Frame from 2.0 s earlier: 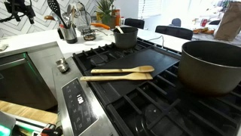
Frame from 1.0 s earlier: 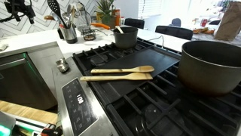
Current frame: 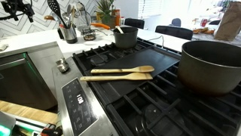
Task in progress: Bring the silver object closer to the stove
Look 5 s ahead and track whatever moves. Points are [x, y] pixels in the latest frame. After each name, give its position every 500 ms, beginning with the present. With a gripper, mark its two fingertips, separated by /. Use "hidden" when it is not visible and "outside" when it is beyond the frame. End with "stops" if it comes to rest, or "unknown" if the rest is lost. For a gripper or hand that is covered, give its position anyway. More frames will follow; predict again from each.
gripper: [32, 22]/[18, 21] [40, 19]/[26, 21] [48, 18]/[37, 22] [49, 17]/[37, 21] [55, 19]/[44, 23] [59, 21]/[50, 25] [61, 22]/[52, 26] [61, 24]/[54, 27] [61, 26]/[59, 26] [62, 26]/[62, 26] [62, 27]/[62, 27]

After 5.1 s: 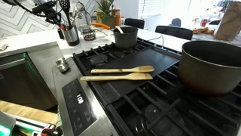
silver utensil holder: [71, 36] [70, 38] [69, 40] [73, 42] [75, 41] [79, 40] [82, 38] stops
gripper: [62, 27]/[61, 27] [58, 29]/[58, 29] [61, 31]/[60, 31] [66, 31]/[66, 31] [71, 30]/[71, 30] [76, 29]/[76, 29] [81, 27]/[81, 28] [80, 24]/[79, 25] [70, 14]/[67, 17] [51, 3]/[48, 6] [38, 1]/[33, 2]

